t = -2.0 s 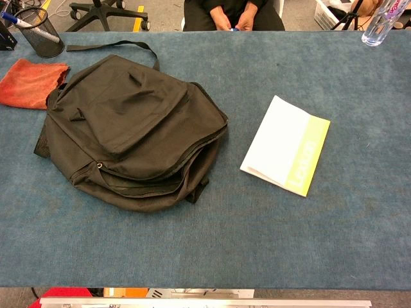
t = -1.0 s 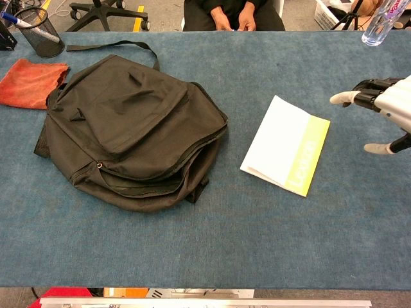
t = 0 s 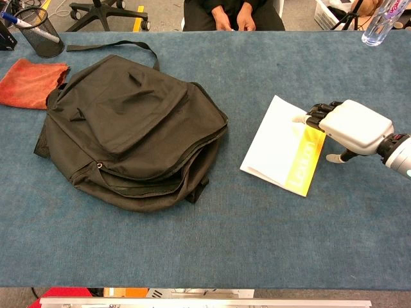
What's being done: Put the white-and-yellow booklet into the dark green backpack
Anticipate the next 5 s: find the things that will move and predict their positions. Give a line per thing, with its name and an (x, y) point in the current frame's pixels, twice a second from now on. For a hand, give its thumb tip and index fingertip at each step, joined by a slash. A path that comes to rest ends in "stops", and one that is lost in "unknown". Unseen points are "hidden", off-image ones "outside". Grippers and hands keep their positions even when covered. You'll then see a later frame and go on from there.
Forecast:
white-and-yellow booklet: (287, 146) (284, 145) (274, 143) (260, 140) (252, 138) (247, 134) (253, 121) (292, 74) (358, 17) (377, 7) (384, 8)
left robot hand: outside outside outside outside outside outside outside outside (33, 151)/(64, 126) (69, 170)/(103, 140) (106, 178)/(143, 138)
right robot hand: (326, 157)/(292, 120) (321, 152)/(288, 119) (309, 146)/(279, 117) (294, 142)/(269, 118) (283, 136)/(266, 120) (276, 130)/(267, 120) (283, 120)/(278, 112) (331, 80)/(324, 69) outside outside outside

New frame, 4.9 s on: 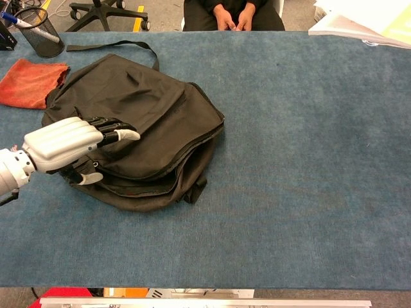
white-and-yellow booklet: (382, 8) (390, 6) (398, 2) (400, 0) (389, 4) (339, 30) (260, 85) (204, 114) (180, 117) (160, 121) (147, 124)
dark green backpack: (130, 133) (130, 133) (130, 133) (130, 133) (129, 130) (128, 122) (127, 118) (127, 117) (126, 117) (123, 116) (120, 117)
left robot hand: (102, 176)/(139, 137) (123, 185)/(160, 142) (137, 175)/(167, 135) (143, 153)/(158, 128) (131, 127)/(131, 113) (108, 91)/(104, 74) (100, 81)/(95, 63) (98, 79)/(92, 61) (94, 78)/(89, 59) (91, 77)/(86, 58) (90, 77)/(84, 58)
right robot hand: outside outside outside outside outside (394, 35)/(388, 21) (310, 89)/(298, 76) (247, 111)/(237, 101) (218, 111)/(209, 102) (195, 113)/(186, 103) (179, 115)/(170, 106)

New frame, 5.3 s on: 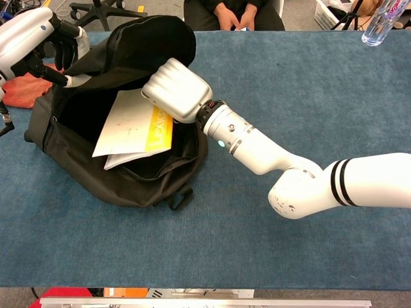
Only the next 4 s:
white-and-yellow booklet: (137, 126) (131, 130) (137, 128) (138, 131) (136, 133) (136, 134) (135, 134) (133, 137) (133, 139)
dark green backpack: (119, 118) (118, 117) (117, 114) (117, 113) (117, 115) (117, 118) (118, 124) (120, 132) (122, 133)
left robot hand: (90, 77)/(84, 58) (87, 75)/(80, 56) (83, 71)/(76, 51) (82, 69)/(73, 49) (81, 71)/(73, 50) (78, 74)/(70, 54) (75, 92)/(71, 70) (70, 123)/(81, 96) (58, 143)/(90, 107)
right robot hand: (168, 117)/(158, 107) (163, 120)/(151, 108) (172, 120)/(121, 75) (172, 121)/(121, 74) (170, 121)/(122, 78) (182, 114)/(136, 68) (240, 87)/(215, 38) (325, 48)/(339, 0) (362, 39)/(385, 0)

